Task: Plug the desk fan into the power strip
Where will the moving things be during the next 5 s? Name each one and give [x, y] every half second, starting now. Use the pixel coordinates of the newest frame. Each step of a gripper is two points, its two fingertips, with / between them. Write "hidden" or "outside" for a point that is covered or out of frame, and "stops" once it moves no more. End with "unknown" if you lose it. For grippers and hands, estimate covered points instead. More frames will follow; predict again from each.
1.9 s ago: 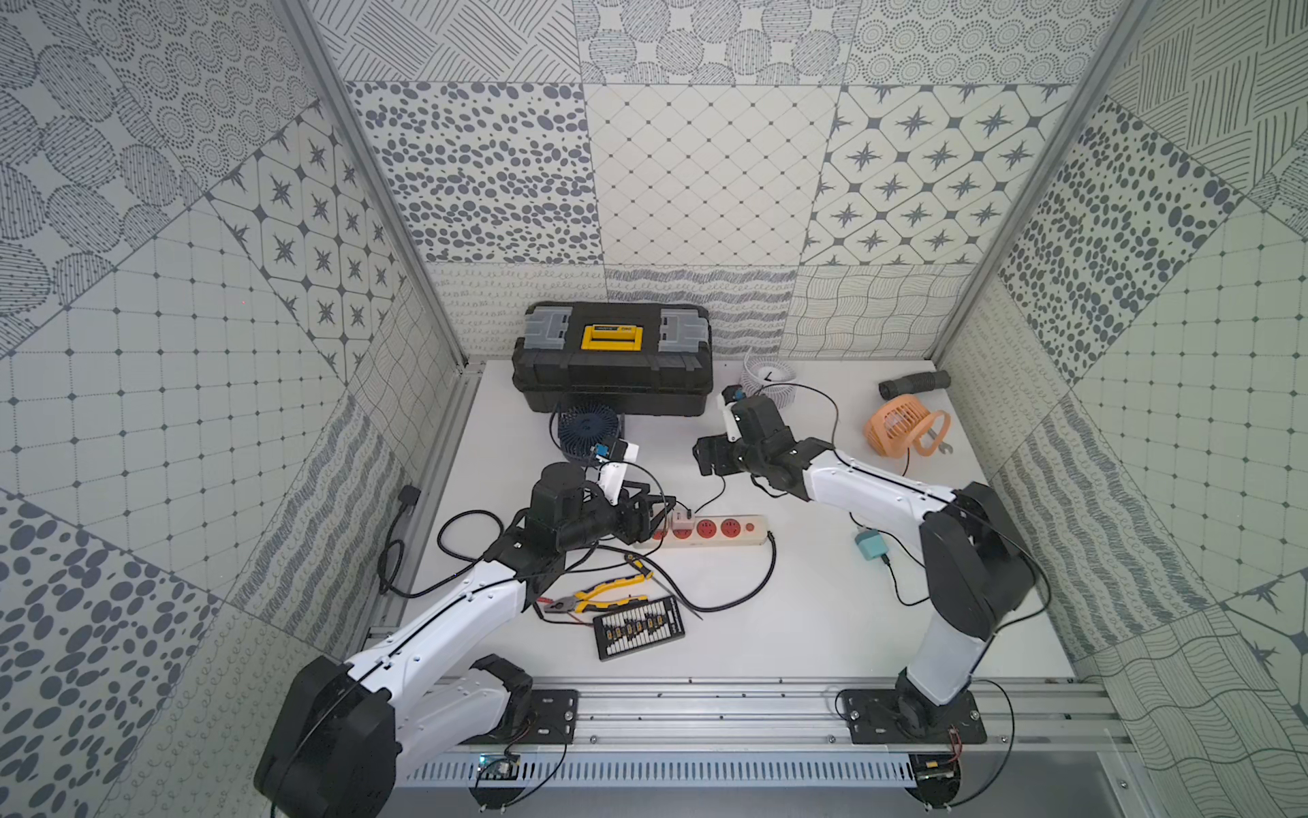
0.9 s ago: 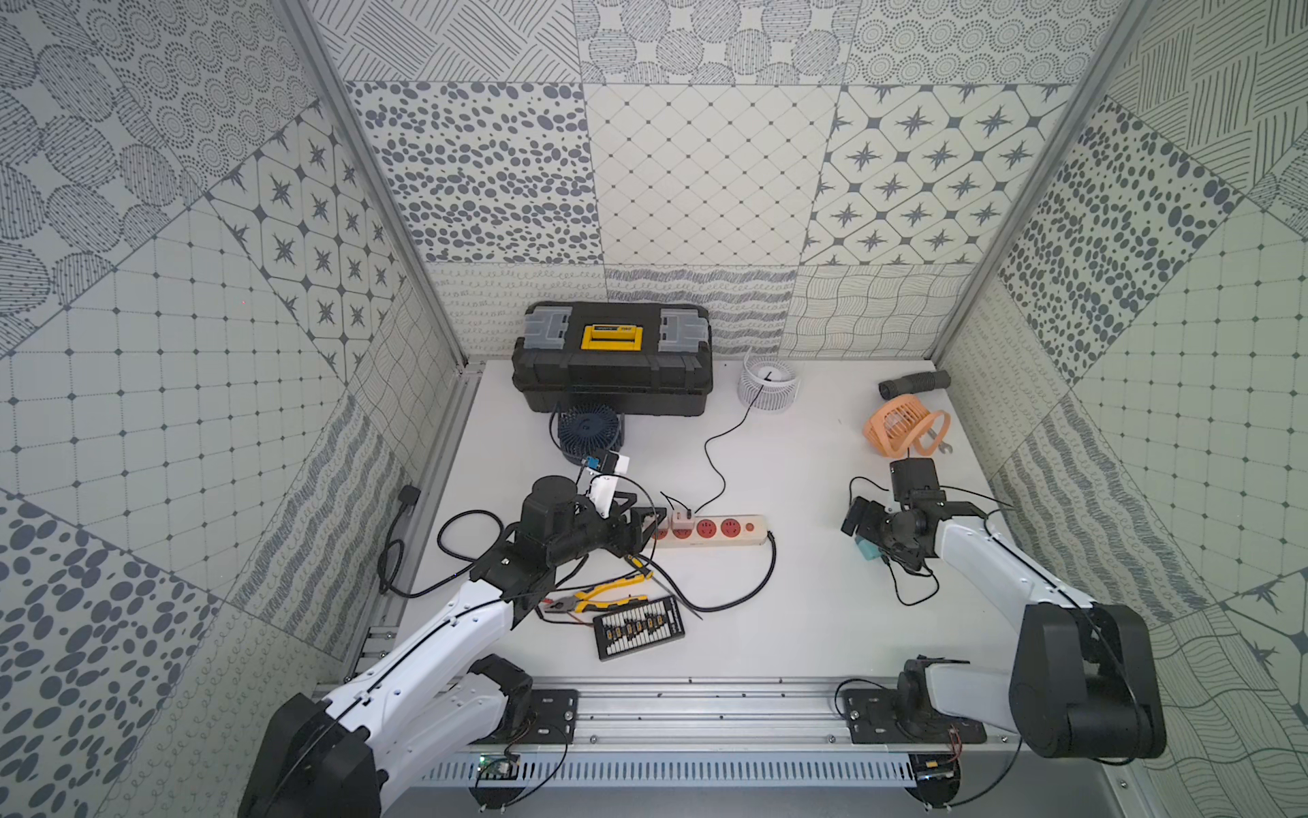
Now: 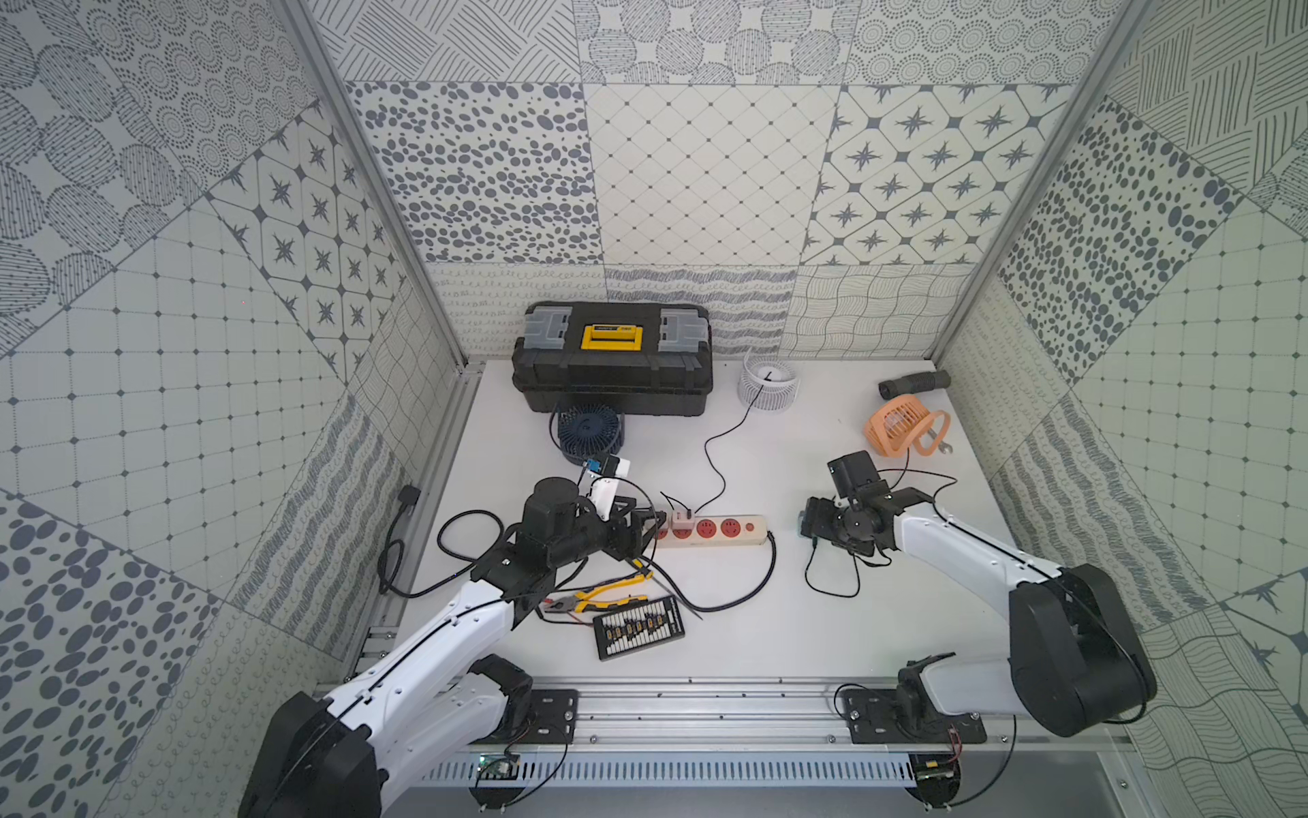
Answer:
teal plug adapter: hidden hidden [774, 504] [706, 519] [693, 515] [694, 517] [681, 495] [670, 468] [676, 474] [684, 480] [706, 483]
robot's left gripper: [637, 503]/[664, 515] [638, 503]/[665, 514] [640, 488]/[669, 494] [672, 508]/[694, 508] [689, 530]/[701, 526] [693, 530]/[699, 528] [667, 500]/[674, 500] [664, 475]/[668, 477] [674, 481]/[675, 485] [678, 486]/[679, 491] [654, 502]/[669, 504]
robot's right gripper: [802, 525]/[840, 538] [795, 526]/[821, 531] [760, 503]/[780, 498] [706, 532]/[715, 509] [698, 539]/[704, 514] [694, 546]/[704, 506] [697, 499]/[718, 473] [693, 486]/[699, 481] [689, 479]/[687, 473] [686, 482]/[683, 478] [722, 481]/[725, 473]

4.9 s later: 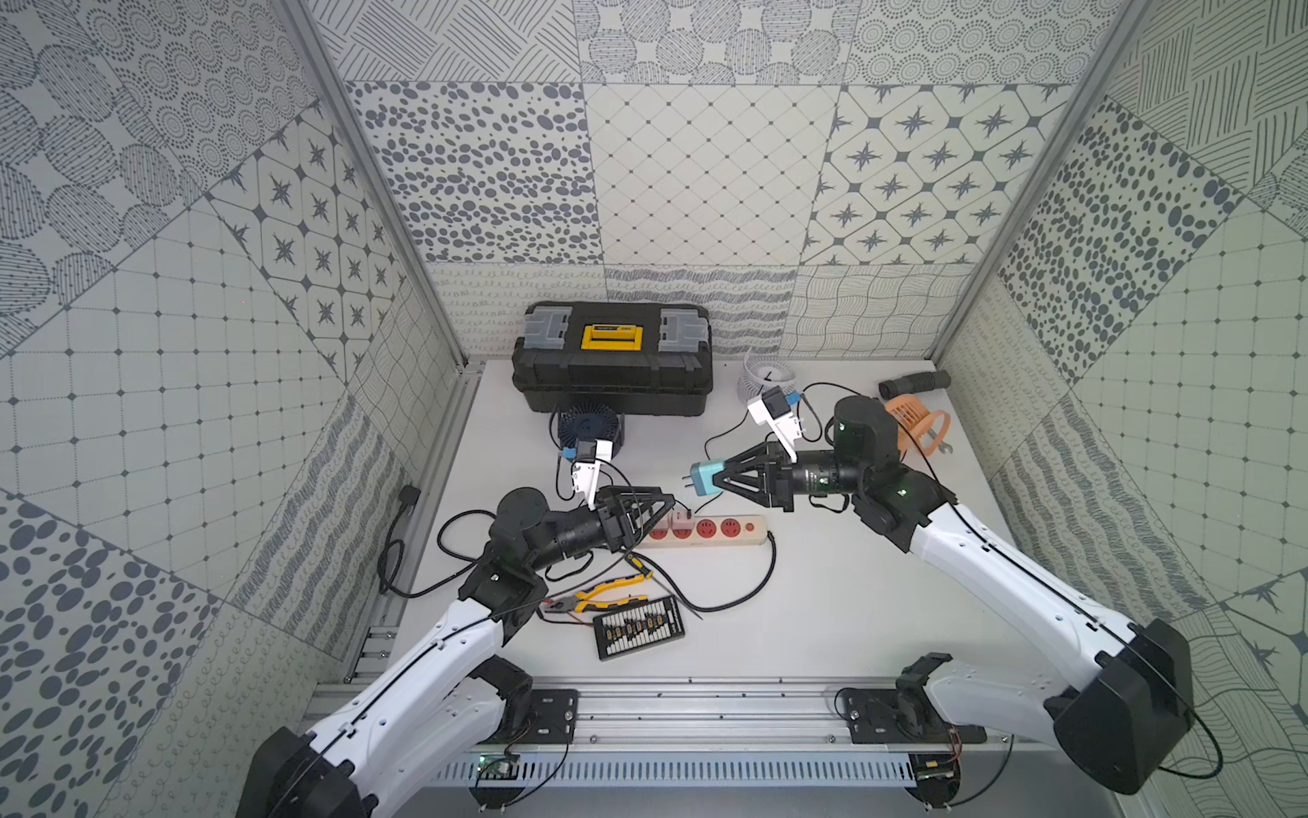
teal plug adapter: [705, 479] [708, 500] [710, 517] [706, 515] [703, 517] [705, 516] [705, 514] stops
robot's left gripper: [662, 493]/[673, 498] [636, 553]/[654, 548] [632, 561]/[649, 556] [630, 555]/[646, 551] [630, 551]/[645, 547] [628, 540]/[642, 536] [633, 532]/[642, 529] [633, 527]/[642, 524] [631, 538]/[641, 535] [636, 533]/[645, 530] [638, 529]/[647, 527]
robot's right gripper: [714, 480]/[715, 473] [731, 530]/[735, 518] [716, 522]/[718, 508] stops

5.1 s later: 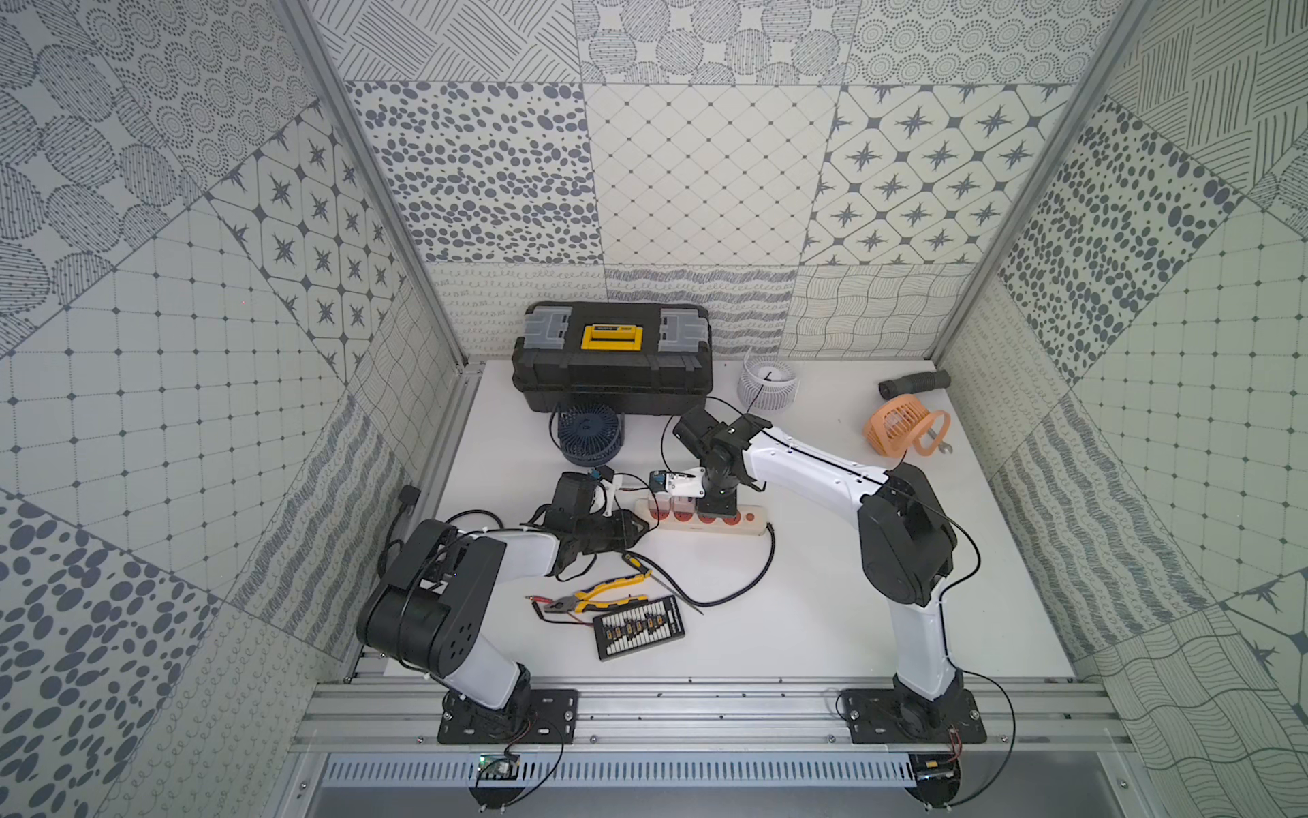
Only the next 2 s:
robot's left gripper: [638, 529]/[648, 527] [631, 520]/[645, 517] [602, 508]/[630, 507] [553, 500]/[600, 498] [552, 502]/[597, 508]
robot's right gripper: [712, 515]/[713, 503] [722, 507]/[728, 477] [774, 504]/[808, 466] [843, 498]/[890, 501] [844, 480]/[888, 484]

